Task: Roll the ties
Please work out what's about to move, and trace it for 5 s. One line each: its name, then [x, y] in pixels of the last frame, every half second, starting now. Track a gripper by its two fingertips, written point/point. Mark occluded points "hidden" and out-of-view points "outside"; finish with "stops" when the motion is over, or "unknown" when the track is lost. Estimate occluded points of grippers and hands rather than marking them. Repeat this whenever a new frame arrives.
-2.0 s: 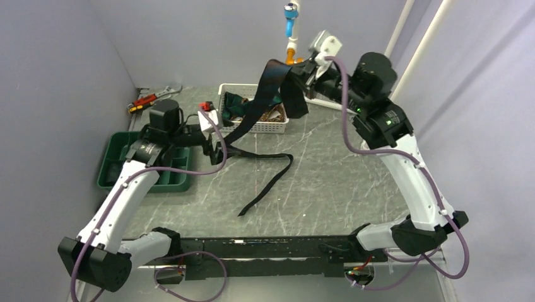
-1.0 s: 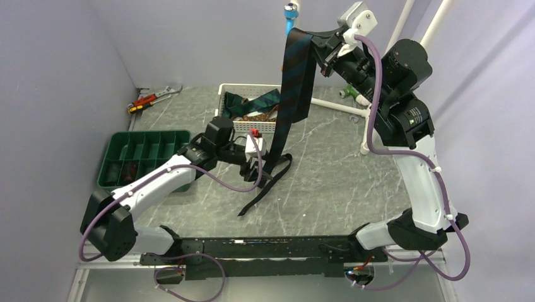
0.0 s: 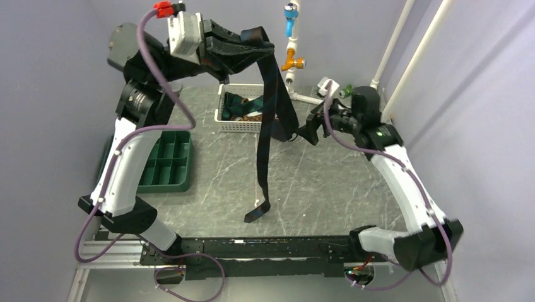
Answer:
dark striped tie: [272, 113] [262, 124] [264, 129] [265, 134] [271, 127] [277, 121] [266, 123] [217, 173] [213, 177] stops
robot's left gripper: [273, 48]/[273, 48] [279, 63]/[279, 63] [277, 75]/[277, 75] [281, 105]/[281, 105] [248, 43]/[248, 43] [245, 47]/[245, 47] [258, 44]/[258, 44] [148, 120]/[148, 120] [111, 135]/[134, 132] [209, 149]/[212, 170] [276, 179]/[272, 190]
robot's right gripper: [296, 130]/[310, 112] [271, 119]/[282, 93] [274, 120]/[283, 88] [258, 124]/[262, 92] [247, 144]/[248, 139] [295, 136]/[295, 136] [313, 145]/[313, 144] [273, 165]/[275, 159] [281, 173]/[285, 168] [303, 169]/[307, 167] [315, 168]/[319, 167]

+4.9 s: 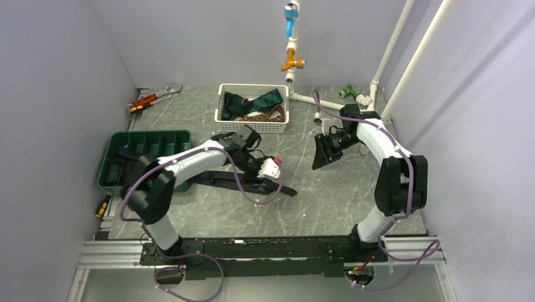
dark striped tie: [212, 177] [212, 177] [211, 176] [206, 174] [218, 173] [258, 173] [272, 175] [283, 177] [288, 179] stops
robot's left gripper: [269, 178]/[264, 190] [289, 186]/[285, 195] [282, 189]/[282, 189] [222, 146]/[222, 146] [204, 149]/[204, 149] [227, 162]/[227, 162] [164, 120]/[164, 120] [256, 160]/[256, 160] [282, 172]/[282, 172] [289, 177]/[289, 177] [294, 178]/[294, 178]
robot's right gripper: [313, 168]/[316, 166] [320, 170]/[324, 169] [319, 170]/[322, 170] [275, 181]/[281, 178] [266, 184]/[266, 184] [325, 184]/[325, 184] [359, 193]/[359, 193] [356, 178]/[359, 175] [341, 177]/[344, 176] [338, 185]/[339, 185] [334, 192]/[336, 191]

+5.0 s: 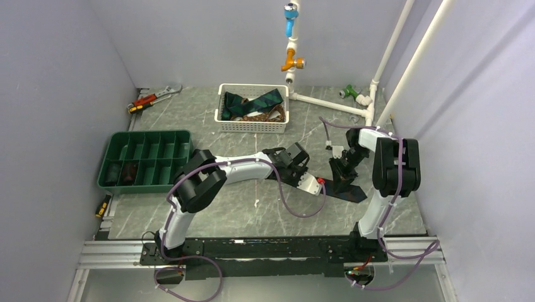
dark striped tie: [288, 179] [288, 179] [288, 179] [288, 179] [284, 178] [284, 178] [284, 178] [284, 178] [301, 179] [313, 179] [310, 180]
robot's left gripper: [294, 178]/[294, 178] [299, 180]/[299, 180] [303, 175]/[299, 187] [274, 150]/[273, 166] [253, 151]/[254, 166] [248, 149]/[250, 164] [246, 148]/[249, 163] [244, 147]/[247, 162] [237, 162]/[232, 182] [241, 145]/[235, 162] [235, 148]/[233, 152]
robot's right gripper: [334, 192]/[336, 191] [334, 191]/[335, 191] [329, 187]/[332, 187] [308, 174]/[311, 173] [304, 180]/[307, 179] [307, 183]/[311, 181] [305, 183]/[308, 181] [309, 183]/[309, 183] [331, 184]/[331, 184] [344, 189]/[344, 189] [345, 187]/[345, 187]

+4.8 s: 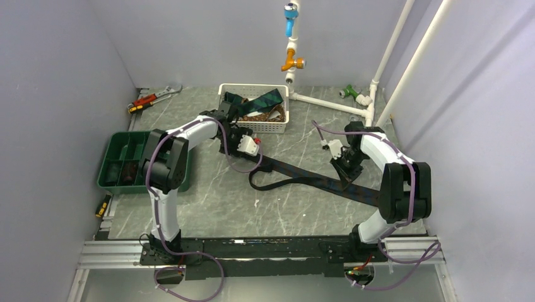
dark striped tie: [313, 179] [305, 180] [300, 181] [304, 181] [308, 181] [310, 181] [311, 181] [311, 181] [313, 179] [313, 181] [313, 186]
robot's left gripper: [241, 140]/[235, 154] [219, 152]/[219, 152] [210, 164]/[209, 165] [243, 160]/[237, 174] [250, 179]/[250, 179] [245, 150]/[242, 158] [257, 171]/[250, 181] [245, 179]/[245, 179] [238, 150]/[233, 161] [241, 155]/[235, 168] [235, 185]/[233, 190]
robot's right gripper: [344, 187]/[344, 187] [355, 192]/[355, 192] [357, 197]/[357, 197] [367, 196]/[367, 196] [377, 197]/[377, 197] [383, 197]/[384, 197] [383, 197]/[384, 197] [384, 197]/[384, 196] [387, 196]/[387, 196] [387, 196]/[387, 196] [391, 195]/[393, 192]

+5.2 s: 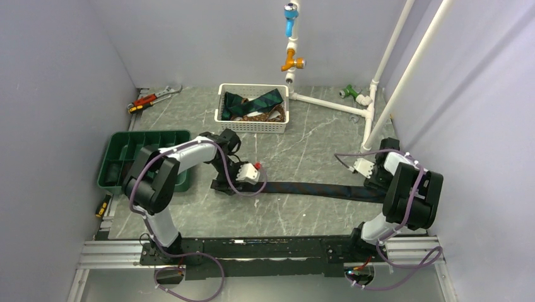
dark striped tie: [313, 189] [313, 191] [313, 191] [327, 187] [336, 184] [339, 185] [341, 185] [340, 190] stops
robot's left gripper: [236, 182]/[231, 195] [230, 148]/[232, 171] [220, 129]/[233, 149] [217, 154]/[225, 175] [230, 168]/[233, 189] [240, 155]/[243, 176] [225, 153]/[234, 170] [236, 176]/[237, 193] [244, 177]/[244, 199] [244, 169]/[247, 191] [203, 142]/[216, 157]
robot's right gripper: [389, 195]/[393, 184] [369, 178]/[379, 157] [335, 194]/[337, 174] [345, 199]/[346, 190] [374, 201]/[374, 185] [321, 188]/[320, 166] [282, 179]/[282, 168] [276, 196]/[274, 189] [283, 199]/[280, 192] [289, 202]/[285, 185] [243, 184]/[245, 166]

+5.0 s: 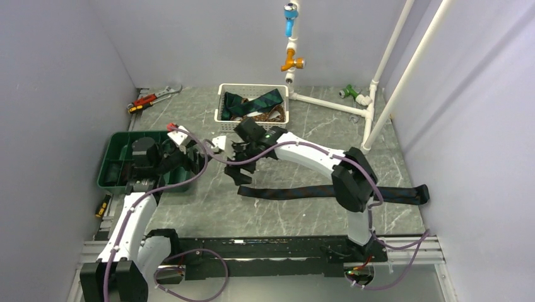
robot's left gripper: [198, 142]/[213, 155] [176, 141]/[195, 148] [179, 145]/[196, 152] [201, 152]/[212, 166] [244, 171]/[246, 195] [267, 175]/[267, 198] [277, 177]/[277, 200] [277, 189]/[276, 196] [279, 181]/[279, 203] [278, 193]/[278, 199] [273, 186]/[273, 202]
robot's right gripper: [236, 184]/[238, 166] [238, 198]/[240, 182] [242, 194]/[243, 188] [262, 184]/[263, 179] [273, 184]/[274, 179] [274, 184]/[274, 180] [272, 185]/[272, 180] [275, 183]/[275, 177] [277, 187]/[277, 181] [287, 192]/[287, 186] [291, 198]/[291, 192]

